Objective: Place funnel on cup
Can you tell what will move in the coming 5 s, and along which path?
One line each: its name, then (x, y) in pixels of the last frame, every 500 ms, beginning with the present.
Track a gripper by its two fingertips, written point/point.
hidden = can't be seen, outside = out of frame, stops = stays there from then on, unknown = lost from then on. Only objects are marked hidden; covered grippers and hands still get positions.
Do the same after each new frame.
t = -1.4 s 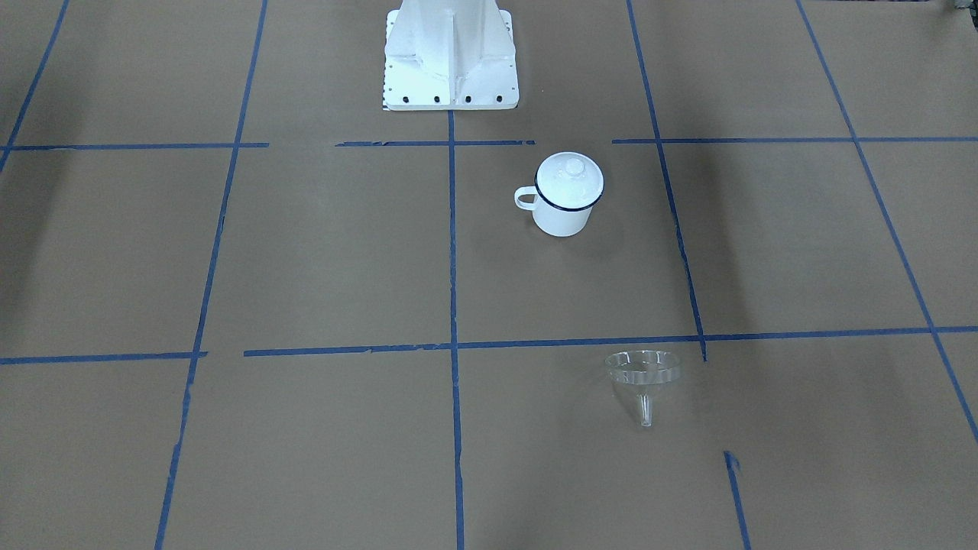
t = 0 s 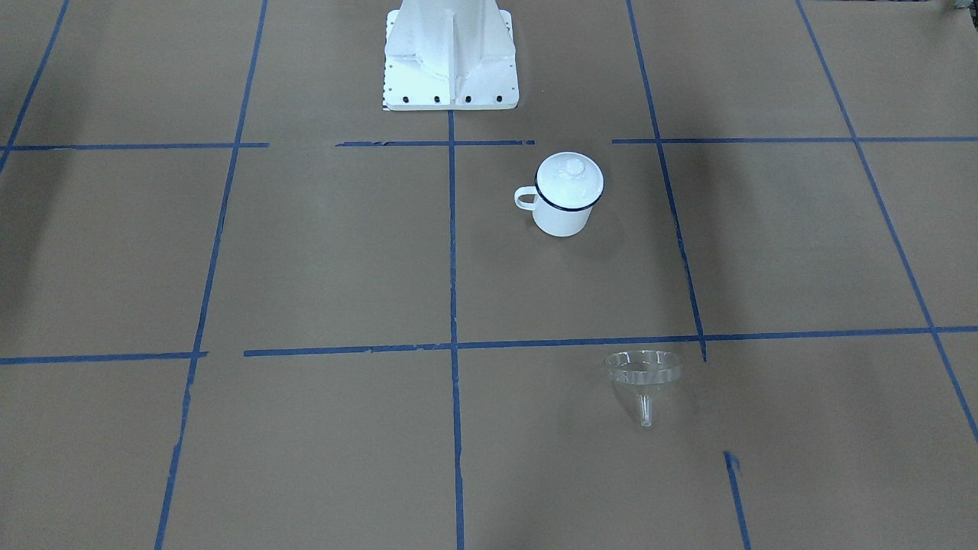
white round lid: (570, 177) (570, 177) (570, 177) (570, 177) (570, 177) (570, 177) (570, 177) (570, 177) (581, 175) (605, 169) (639, 166)
robot's left gripper: outside outside (855, 202)/(811, 213) (687, 187)/(640, 208) (611, 167)/(568, 190) (603, 167)/(563, 190) (592, 163)/(557, 184) (586, 166)/(560, 181) (583, 170)/(567, 180) (617, 148)/(601, 158) (658, 147)/(642, 157)

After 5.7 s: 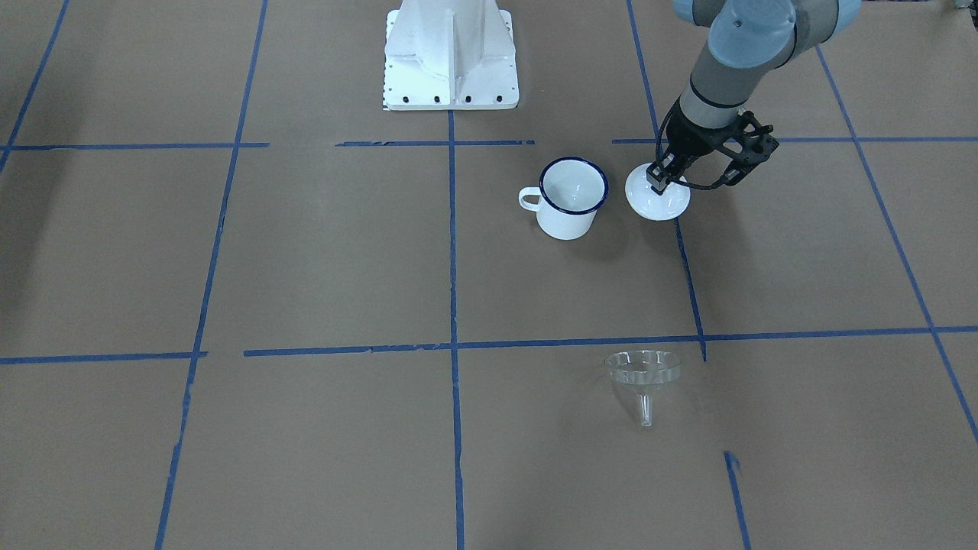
robot's left gripper: (670, 180)/(656, 192) (659, 188)/(646, 199) (662, 186)/(645, 200) (658, 188)/(631, 212) (656, 242)/(642, 272) (666, 313)/(673, 346) (657, 331)/(672, 363) (645, 354)/(660, 384) (660, 370)/(676, 399) stops

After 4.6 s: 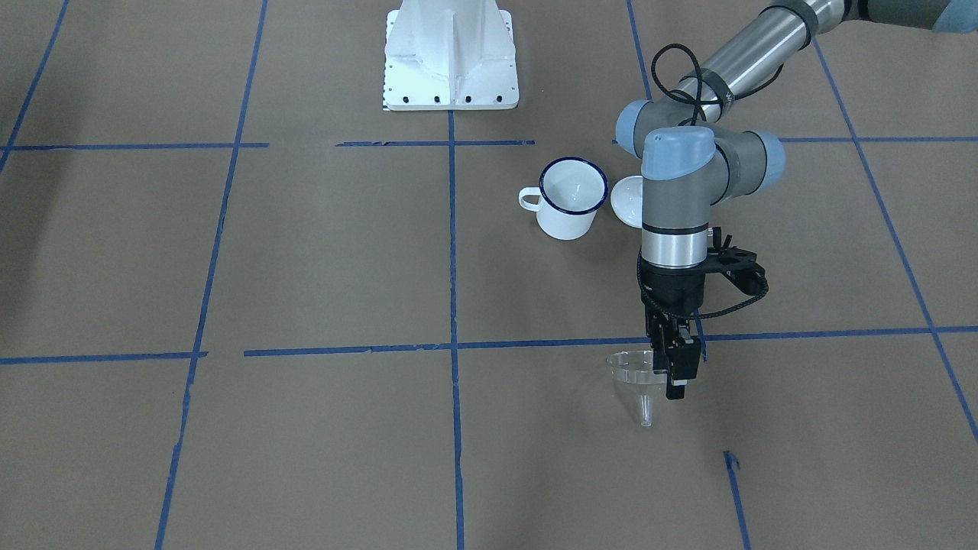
clear funnel: (645, 379) (647, 380) (649, 382) (650, 380) (645, 352) (639, 319) (628, 252) (616, 185) (597, 165) (578, 158) (576, 164)
robot's left gripper: (661, 374)/(674, 399) (659, 377)/(670, 396) (659, 380)/(665, 390) (661, 383)/(663, 386) (656, 376)/(657, 377) (646, 328)/(646, 329) (625, 258)/(624, 260) (606, 204)/(606, 206) (581, 176)/(580, 177) (569, 172)/(568, 174) (570, 186)/(569, 187)

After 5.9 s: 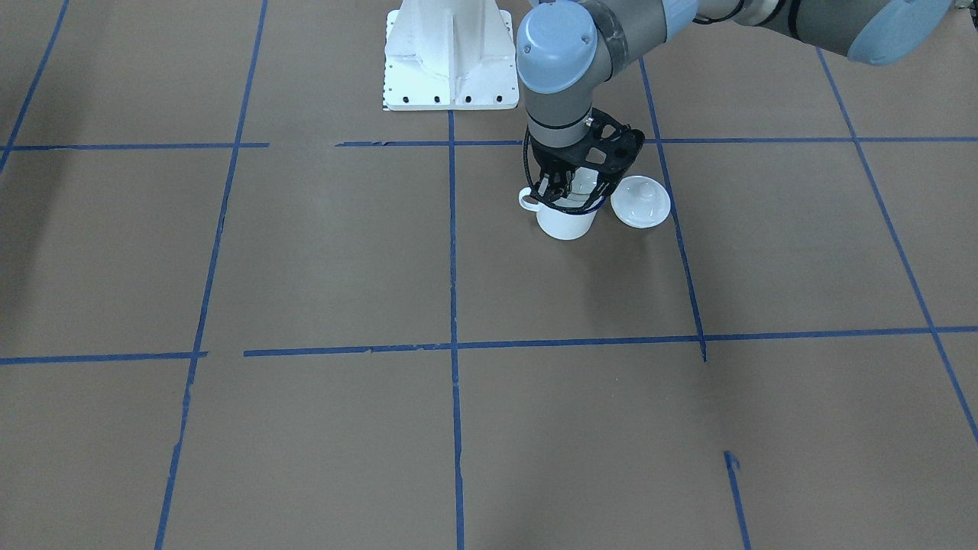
robot's left gripper: (563, 192)/(562, 194) (562, 197)/(561, 199) (561, 199)/(560, 201) (563, 196)/(554, 208) (594, 176)/(555, 215) (722, 213)/(665, 238) (934, 225)/(866, 234) outside outside outside outside

